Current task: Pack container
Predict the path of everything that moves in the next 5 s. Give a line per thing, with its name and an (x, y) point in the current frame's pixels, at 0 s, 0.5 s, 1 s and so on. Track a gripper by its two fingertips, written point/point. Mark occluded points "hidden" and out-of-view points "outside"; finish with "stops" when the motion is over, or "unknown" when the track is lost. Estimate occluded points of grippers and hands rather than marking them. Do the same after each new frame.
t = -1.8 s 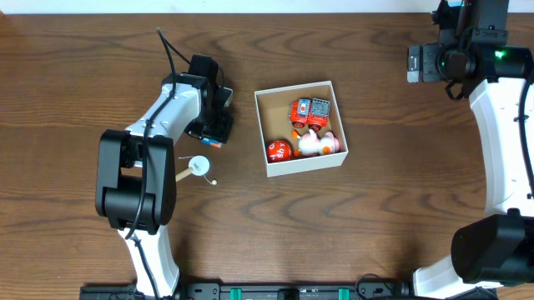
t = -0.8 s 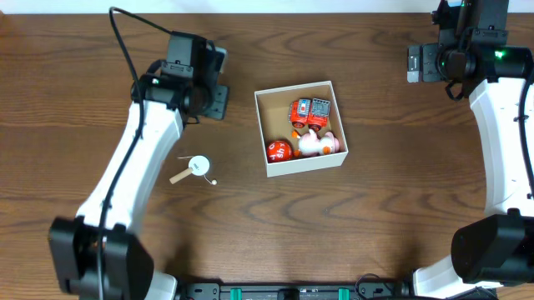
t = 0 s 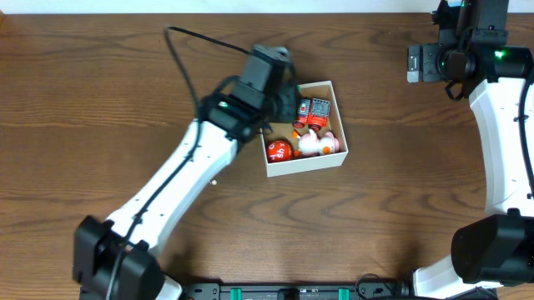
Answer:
robot's left gripper: (279, 98)/(299, 99) (281, 119)/(300, 119) (273, 119)/(292, 120) (271, 121)/(292, 122) (272, 113)/(295, 114) (247, 96)/(275, 101) (171, 118)/(210, 131) (165, 147)/(196, 164) (172, 163)/(197, 180) (175, 160)/(198, 177) (178, 168)/(200, 186)
robot's right gripper: (412, 61)/(460, 57) (419, 61)/(468, 58) (422, 61)/(471, 58) (431, 61)/(480, 60) (439, 62)/(488, 62) stops

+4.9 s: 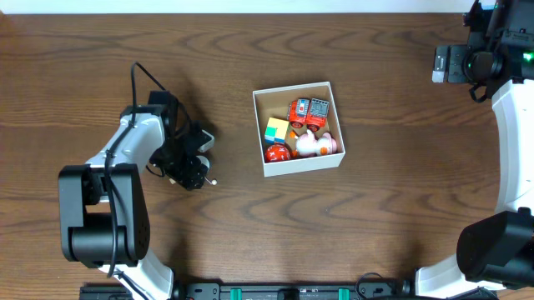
small rattle drum with wooden handle: (195, 168) (195, 168) (195, 170) (195, 130) (250, 96) (288, 97) (291, 103) hidden hidden (274, 113) (274, 113)
robot's left gripper: (178, 169)/(200, 186) (179, 165)/(196, 179) (186, 174)/(190, 177) (180, 135)/(186, 137) (253, 91)/(255, 92) (283, 97)/(286, 100) (286, 107)/(289, 109) (274, 104)/(293, 112) (254, 88)/(275, 95) (195, 69)/(224, 72) (101, 79)/(143, 69)

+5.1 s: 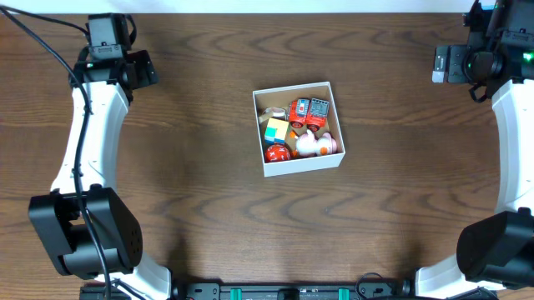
robot's right gripper: (439, 62)/(489, 62) (439, 62)/(489, 62) (439, 62)/(489, 62) (439, 62)/(489, 62) (457, 51)/(516, 52) (463, 119)/outside (416, 152)/(469, 152) (397, 164)/(446, 161) (391, 171)/(437, 168) stops

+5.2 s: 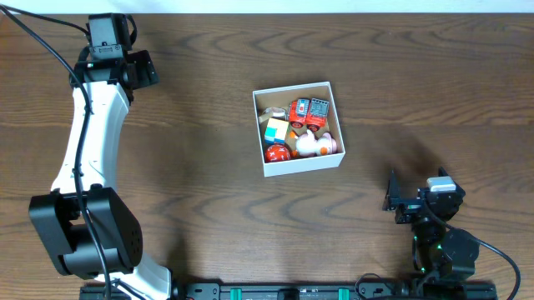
robot's left gripper: (96, 80)/(139, 70) (96, 80)/(139, 70) (100, 80)/(143, 70) (108, 78)/(165, 71) (84, 129)/(145, 118) (107, 152)/(156, 141) (122, 163)/(168, 154) (127, 167)/(171, 159) (134, 173)/(176, 165) stops

